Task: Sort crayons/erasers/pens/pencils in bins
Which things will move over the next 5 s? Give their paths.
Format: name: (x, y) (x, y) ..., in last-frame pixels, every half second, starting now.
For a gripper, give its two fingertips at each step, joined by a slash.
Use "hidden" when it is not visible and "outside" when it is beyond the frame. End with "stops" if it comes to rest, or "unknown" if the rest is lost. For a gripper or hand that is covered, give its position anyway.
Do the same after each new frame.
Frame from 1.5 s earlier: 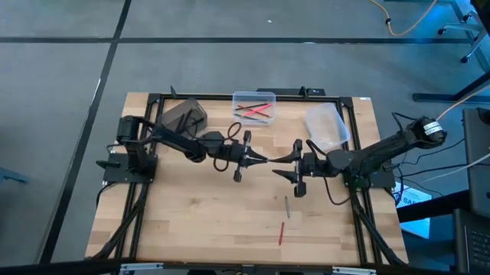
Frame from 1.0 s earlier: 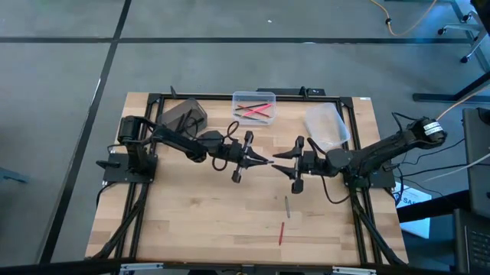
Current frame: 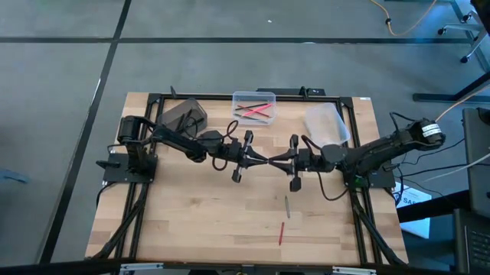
dark gray crayon: (269, 160) hidden hidden hidden hidden (313, 125) stops
robot's left gripper: (267, 161)/(267, 161) (269, 151)/(269, 157) (266, 146)/(267, 155) (273, 155)/(273, 163) (280, 171)/(279, 180) (286, 183)/(282, 193) (290, 193)/(283, 202) (292, 199)/(285, 208) (287, 200)/(283, 205) (286, 199)/(285, 200) (288, 196)/(288, 197)
robot's right gripper: (269, 163)/(269, 160) (270, 156)/(270, 154) (284, 134)/(285, 133) (314, 123)/(316, 122) (321, 125)/(323, 124) (311, 121)/(318, 118) (296, 141)/(301, 135) (289, 150)/(292, 145) (289, 159)/(291, 154) (290, 165)/(292, 160) (288, 168)/(290, 162)

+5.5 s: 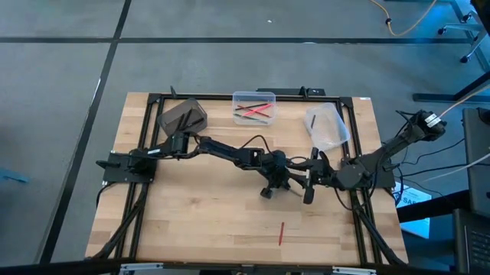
light gray crayon: (292, 192) (292, 190) (291, 188) (290, 183) (289, 178) (290, 178) (289, 178) (286, 174) stops
robot's left gripper: (289, 190)/(289, 190) (290, 191)/(290, 191) (286, 186)/(286, 186) (286, 174)/(286, 174) (285, 176)/(285, 176) (285, 177)/(285, 177) (285, 177)/(285, 177) (280, 171)/(280, 171) (280, 171)/(280, 171) (280, 173)/(280, 173) (280, 177)/(280, 177)

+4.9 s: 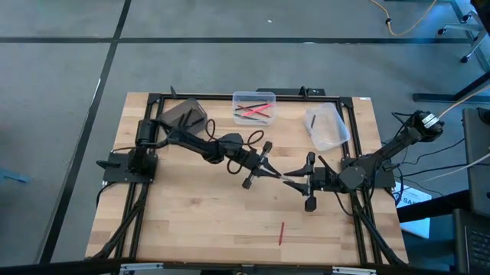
light gray crayon: (285, 178) (286, 175) (286, 171) (286, 173) (284, 175) (283, 171) hidden hidden hidden hidden (316, 128)
robot's left gripper: (280, 176)/(280, 176) (282, 173)/(282, 173) (281, 169)/(281, 169) (281, 170)/(281, 170) (279, 173)/(279, 173) (280, 172)/(279, 173) (276, 160)/(275, 167) (275, 162)/(274, 169) (276, 168)/(273, 177) (285, 211)/(278, 218) (287, 225)/(280, 231)
robot's right gripper: (283, 181)/(284, 174) (283, 179)/(284, 172) (282, 177)/(283, 170) (282, 177)/(283, 170) (281, 178)/(283, 168) (281, 174)/(281, 172) (293, 132)/(294, 131) (323, 126)/(325, 125) (321, 126)/(327, 123) (300, 131)/(305, 125) (300, 136)/(304, 130)

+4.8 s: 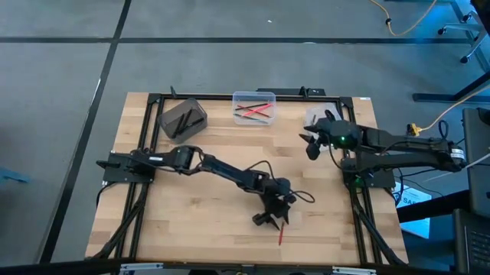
red crayon: (282, 234) (287, 234) (291, 234) (292, 224) (297, 209) (303, 189) (310, 158) (321, 125) (326, 118) stops
robot's left gripper: (288, 224)/(280, 230) (285, 224)/(280, 228) (282, 224)/(282, 225) (284, 219)/(284, 220) (290, 202)/(290, 202) (294, 185)/(294, 185) (301, 156)/(301, 156) (309, 122)/(309, 122) (320, 122)/(320, 122) (314, 117)/(315, 118) (314, 116)/(315, 121)
robot's right gripper: (300, 135)/(304, 129) (299, 138)/(303, 131) (298, 140)/(301, 134) (299, 140)/(301, 134) (300, 151)/(300, 144) (304, 154)/(303, 147) (313, 146)/(313, 137) (309, 137)/(311, 129) (310, 131)/(313, 124) (309, 126)/(313, 119) (306, 124)/(311, 117)

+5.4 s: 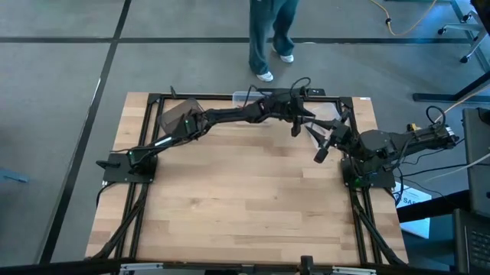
robot's left gripper: (315, 117)/(315, 121) (310, 119)/(310, 119) (271, 121)/(271, 121) (235, 126)/(235, 126) (204, 129)/(204, 129) (197, 132)/(197, 132) (191, 141)/(191, 141) (193, 148)/(193, 148) (194, 156)/(194, 156) (194, 157)/(194, 157) (191, 160)/(191, 160)
robot's right gripper: (306, 127)/(310, 120) (310, 128)/(314, 122) (302, 135)/(305, 129) (297, 137)/(298, 134) (298, 134)/(298, 134) (298, 137)/(298, 136) (303, 143)/(303, 143) (303, 148)/(303, 148) (304, 157)/(304, 157) (303, 153)/(303, 152) (309, 154)/(309, 154)

